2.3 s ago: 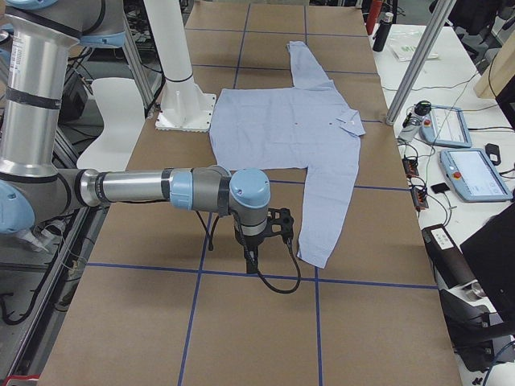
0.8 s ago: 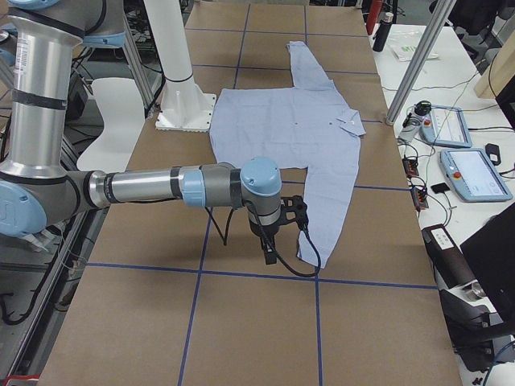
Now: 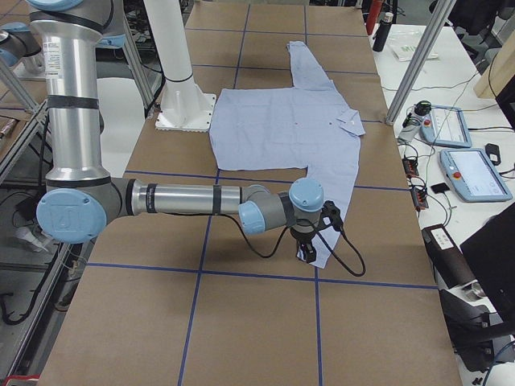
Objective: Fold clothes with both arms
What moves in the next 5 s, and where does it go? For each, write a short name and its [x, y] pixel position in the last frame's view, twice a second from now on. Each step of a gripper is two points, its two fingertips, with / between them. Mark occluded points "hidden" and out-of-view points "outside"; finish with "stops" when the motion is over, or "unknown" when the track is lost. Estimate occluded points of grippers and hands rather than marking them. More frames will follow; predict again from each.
robot's right gripper: [297, 232]/[306, 256] [303, 230]/[311, 253] [301, 234]/[310, 256] [300, 241]/[311, 260] [299, 246]/[310, 263] [299, 248]/[310, 264] [299, 248]/[308, 263] [301, 251]/[307, 260] [304, 253]/[304, 253] [308, 236]/[308, 237] [318, 189]/[318, 190]

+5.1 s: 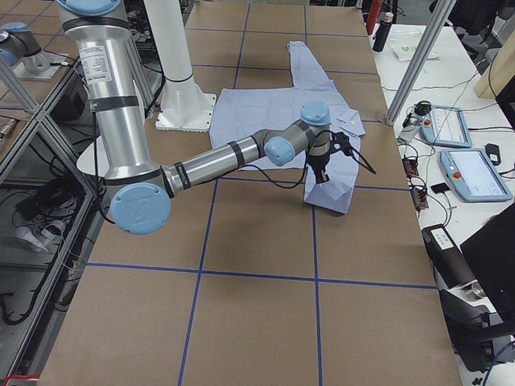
robot's right gripper: [319, 183]/[319, 183] [322, 127]/[322, 127] [321, 98]/[321, 99] [317, 90]/[317, 90] [312, 85]/[313, 87] [312, 77]/[313, 85] [318, 86]/[320, 99] [317, 97]/[317, 112] [315, 103]/[313, 118] [315, 106]/[313, 115] [315, 105]/[315, 105]

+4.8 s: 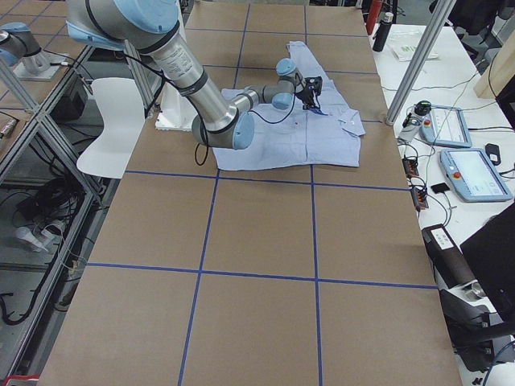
robot's left gripper: outside outside outside outside outside outside/[302, 6] [306, 12]/[302, 18] [298, 27]/[297, 32] [294, 35]/[294, 40] [294, 39]/[294, 43] [294, 41]/[294, 45]
robot's right gripper: [315, 107]/[314, 109] [314, 101]/[314, 102] [311, 89]/[312, 98] [310, 82]/[311, 95] [311, 82]/[312, 94] [310, 105]/[314, 119] [302, 144]/[311, 161] [291, 172]/[302, 193] stops

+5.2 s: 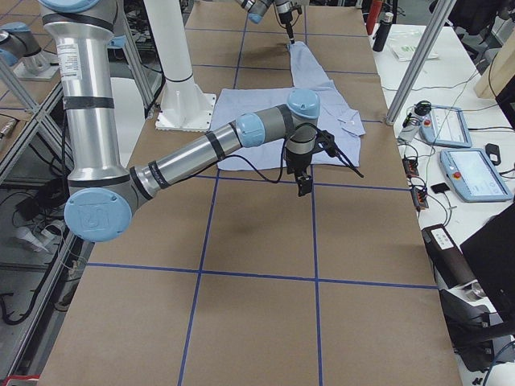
robot's left gripper: [294, 41]/[294, 45] [293, 43]/[293, 46] [293, 45]/[293, 47] [293, 46]/[293, 46] [296, 44]/[296, 44] [304, 42]/[304, 42] [303, 60]/[303, 60] [313, 71]/[313, 72] [322, 63]/[322, 63] [328, 54]/[328, 54] [322, 68]/[322, 68]

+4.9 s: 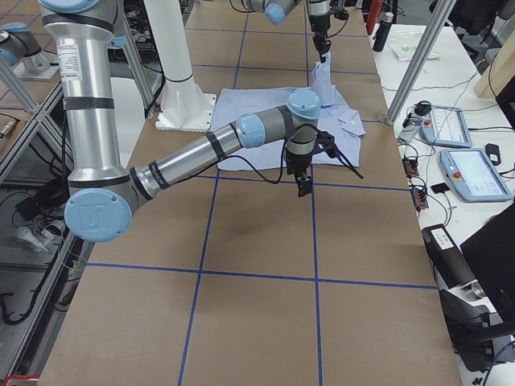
robot's left gripper: [323, 64]/[323, 65] [320, 91]/[321, 91] [318, 106]/[327, 107] [314, 104]/[324, 107] [298, 85]/[302, 89] [281, 64]/[282, 68] [263, 62]/[262, 67] [247, 70]/[247, 75] [235, 79]/[238, 85] [230, 86]/[232, 90] [227, 88]/[228, 92]
robot's right gripper: [291, 175]/[301, 195] [290, 175]/[301, 196] [290, 175]/[301, 196] [291, 174]/[301, 195] [295, 161]/[302, 182] [276, 142]/[277, 162] [249, 139]/[248, 157] [239, 140]/[236, 156] stops

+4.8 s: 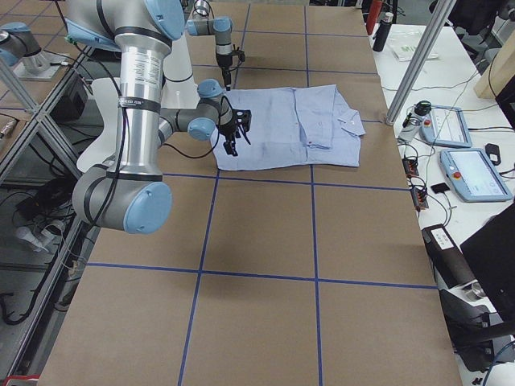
robot's right gripper: [239, 139]/[237, 156] [239, 139]/[237, 155] [239, 139]/[237, 156] [239, 139]/[237, 155] [239, 139]/[236, 156] [237, 144]/[234, 161] [232, 151]/[227, 168] [226, 157]/[221, 171] [224, 161]/[220, 172] stops

